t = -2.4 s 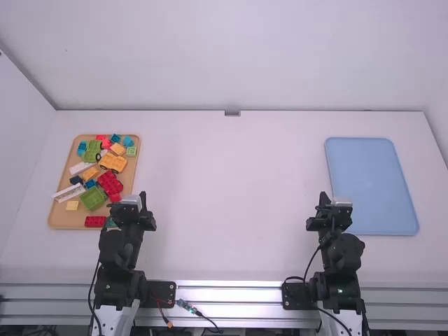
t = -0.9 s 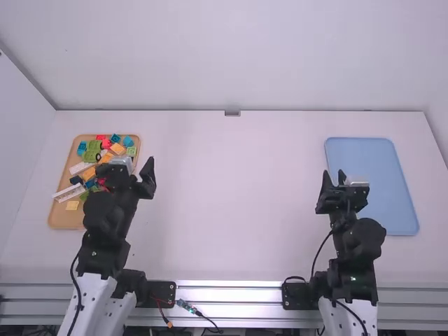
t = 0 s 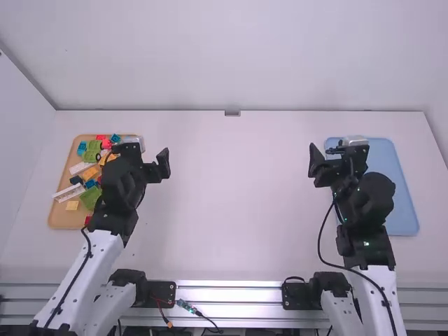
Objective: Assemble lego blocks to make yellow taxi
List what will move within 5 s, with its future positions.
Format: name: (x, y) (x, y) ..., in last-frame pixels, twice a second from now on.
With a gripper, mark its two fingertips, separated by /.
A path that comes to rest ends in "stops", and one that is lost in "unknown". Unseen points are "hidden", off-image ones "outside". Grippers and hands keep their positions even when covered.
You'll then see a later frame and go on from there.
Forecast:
robot's left gripper: (138, 151)/(166, 150) (137, 151)/(167, 149) (131, 151)/(160, 143) (132, 150)/(160, 140) (109, 147)/(132, 128) (95, 164)/(109, 141) (96, 162)/(113, 140) (100, 162)/(116, 142) (106, 168)/(118, 145) (112, 167)/(124, 144) (109, 170)/(122, 149)
robot's right gripper: (313, 144)/(339, 142) (297, 138)/(332, 132) (289, 145)/(321, 139) (287, 146)/(317, 141) stops

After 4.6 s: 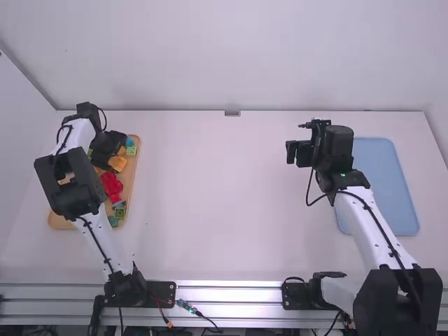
yellow wheeled car base: (113, 163) (113, 163) (116, 162) (116, 163) (115, 164) (114, 165) (114, 165) (114, 161) (137, 151) (166, 158) (191, 178)
robot's left gripper: (112, 168)/(124, 147) (110, 171)/(122, 151) (114, 168)/(127, 149) (116, 174)/(126, 155) (114, 178)/(124, 157) (113, 174)/(123, 157) (115, 173)/(122, 161) (116, 173)/(124, 162) (128, 157)/(140, 148) (174, 144)/(189, 143) (206, 184)/(214, 195)

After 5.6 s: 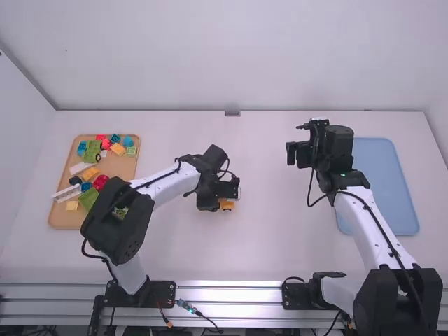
yellow wheeled car base: (220, 202) (221, 207) (221, 212) stops
robot's left gripper: (214, 194)/(214, 208) (218, 200)/(217, 215) (216, 205)/(216, 219) (216, 204)/(216, 220) (213, 198)/(214, 224) (197, 148)/(211, 172) (116, 140)/(144, 135) (75, 186)/(87, 159) (72, 213)/(72, 185) (60, 214)/(66, 186) (67, 216)/(75, 193)

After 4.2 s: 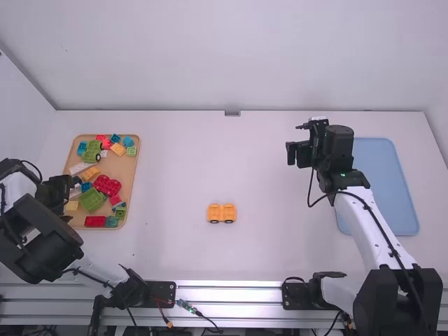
small pale yellow block: (72, 205) (72, 205) (72, 205) (72, 205) (72, 205) (72, 205) (72, 205) (72, 204) (76, 196) (82, 184) hidden
robot's left gripper: (71, 218)/(73, 190) (63, 215)/(70, 189) (67, 216)/(75, 194) (67, 211)/(74, 191) (69, 213)/(75, 195) (71, 217)/(77, 200) (72, 212)/(77, 200) (73, 208)/(75, 202) (68, 208)/(70, 201) (97, 181)/(100, 175) (143, 185)/(146, 178)

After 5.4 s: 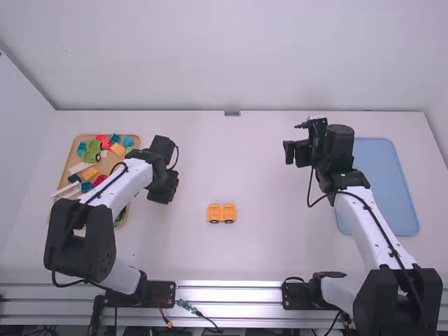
robot's left gripper: (169, 198)/(172, 192) (181, 214)/(183, 207) (186, 214)/(187, 207) (188, 217)/(189, 210) (189, 218)/(190, 211) (189, 217)/(192, 207) (188, 224)/(197, 198) (173, 190)/(196, 173) (177, 164)/(201, 176) (185, 174)/(184, 202) (184, 179)/(184, 208)
robot's right gripper: (284, 142)/(314, 136) (284, 142)/(314, 136) (284, 142)/(314, 136) (284, 142)/(314, 136) (284, 142)/(314, 136) (284, 142)/(314, 137) (284, 143)/(314, 137) (284, 143)/(314, 137) (284, 144)/(314, 138) (263, 173)/(281, 149) (248, 198)/(258, 168)

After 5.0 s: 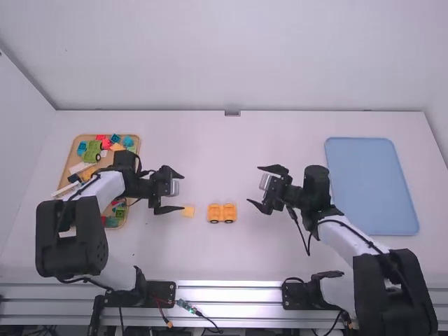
small pale yellow block: (188, 211) (188, 211) (188, 211) (188, 211) (188, 211) (188, 211) (188, 211) (188, 211) (188, 210) (188, 208) (188, 201)
robot's left gripper: (184, 179)/(184, 208) (186, 183)/(186, 212) (187, 189)/(187, 217) (191, 196)/(188, 223) (194, 198)/(192, 223) (195, 202)/(192, 227) (194, 205)/(193, 219) (193, 204)/(192, 219) (192, 209)/(192, 214) (193, 206)/(192, 213) (193, 199)/(193, 205)
robot's right gripper: (248, 198)/(258, 168) (238, 212)/(239, 183) (228, 222)/(229, 194) (225, 222)/(230, 195) (226, 221)/(231, 194) (226, 221)/(231, 194) (226, 221)/(231, 194) (227, 223)/(231, 196) (227, 223)/(232, 196) (227, 223)/(232, 195) (225, 227)/(228, 201)

